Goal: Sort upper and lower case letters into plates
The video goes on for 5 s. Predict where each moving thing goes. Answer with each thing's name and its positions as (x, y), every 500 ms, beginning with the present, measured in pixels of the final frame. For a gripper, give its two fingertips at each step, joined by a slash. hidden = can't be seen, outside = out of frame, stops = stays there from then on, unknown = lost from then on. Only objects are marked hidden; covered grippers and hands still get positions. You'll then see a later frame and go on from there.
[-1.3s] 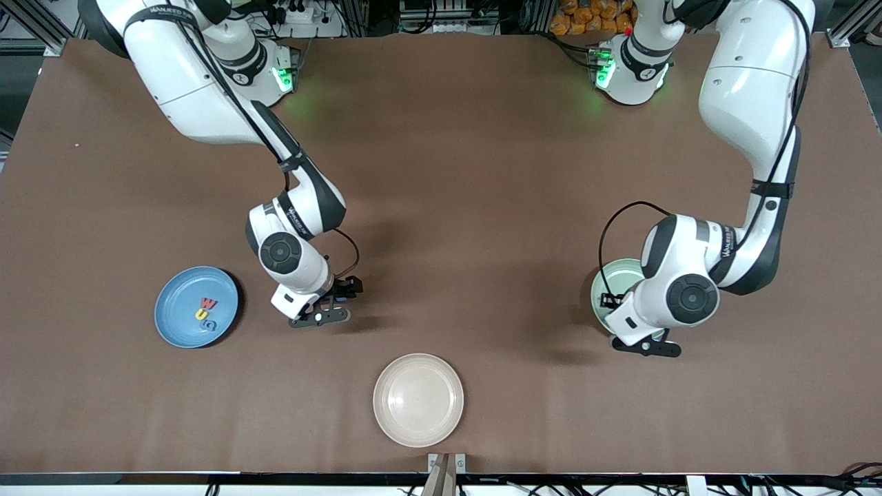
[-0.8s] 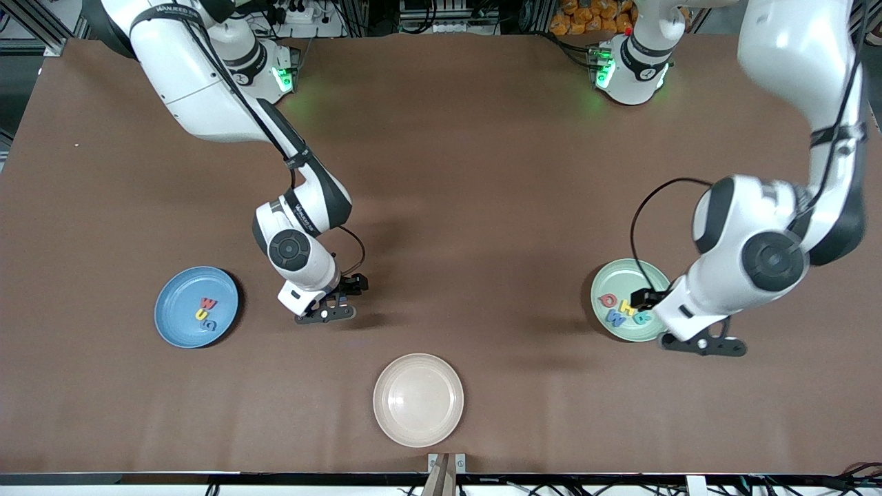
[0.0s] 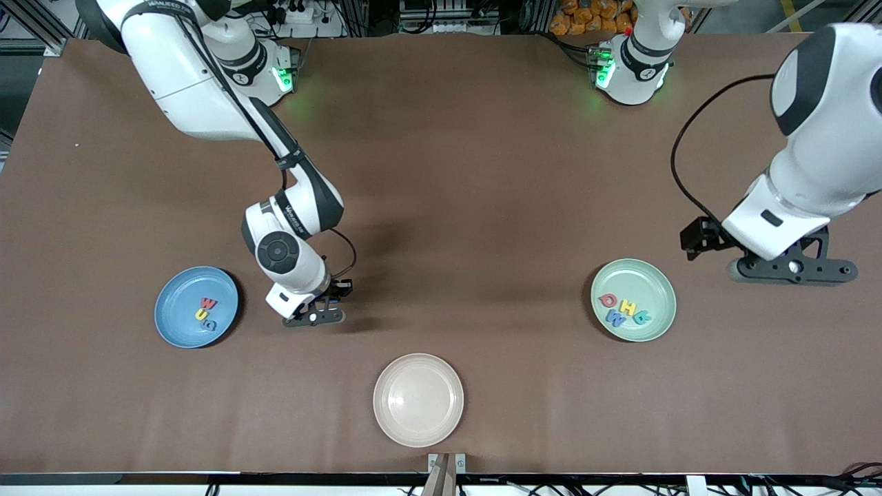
robot's left gripper: (690, 256)/(750, 259) (698, 230)/(759, 232) (705, 205)/(767, 208) (695, 183)/(752, 186) (708, 174)/(766, 178) (728, 175)/(786, 180) (727, 175)/(785, 178) (732, 174)/(792, 178) (742, 174)/(804, 177) stops
robot's right gripper: (326, 298)/(337, 296) (262, 308)/(273, 305) (182, 319)/(194, 314) (129, 323)/(166, 308) (146, 318)/(184, 300) (165, 305)/(203, 285) (190, 260)/(231, 244) (150, 236)/(196, 225) (79, 213)/(136, 204) (64, 195)/(123, 189) (60, 189)/(119, 184)

